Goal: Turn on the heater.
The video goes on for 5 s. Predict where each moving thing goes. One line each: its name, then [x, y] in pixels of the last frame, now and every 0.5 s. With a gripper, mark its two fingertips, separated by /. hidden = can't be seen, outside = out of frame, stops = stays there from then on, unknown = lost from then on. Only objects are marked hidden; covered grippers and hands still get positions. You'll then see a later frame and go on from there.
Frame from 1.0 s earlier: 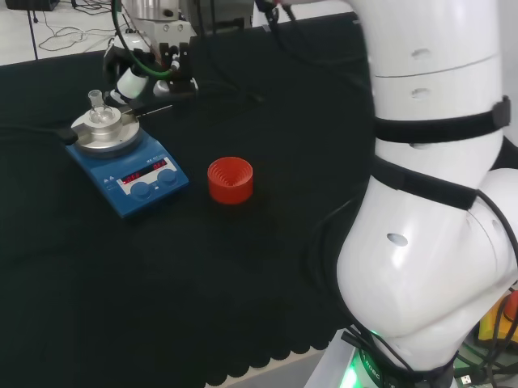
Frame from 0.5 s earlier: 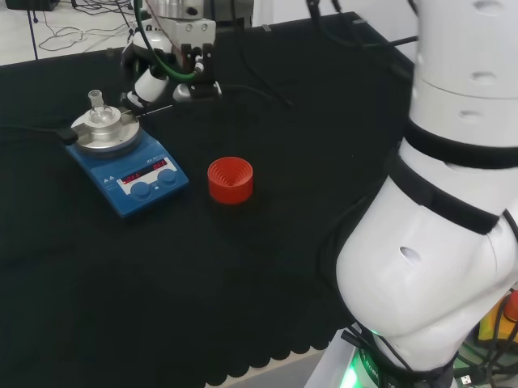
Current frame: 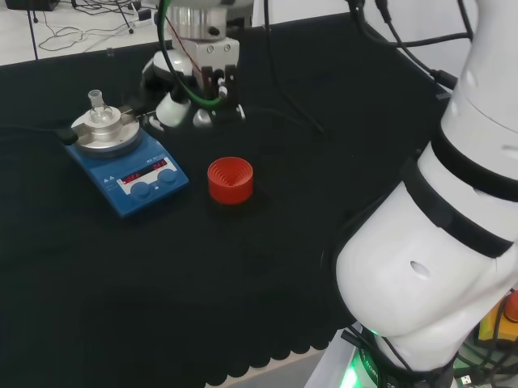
robot gripper: [146, 102]/[154, 125] [156, 124]/[169, 144] [153, 140]/[172, 161] [143, 154]/[168, 175] [140, 171]/[168, 187] [135, 174]/[165, 191] [134, 178]/[163, 195] [134, 182]/[163, 198] [136, 183]/[164, 198] stops

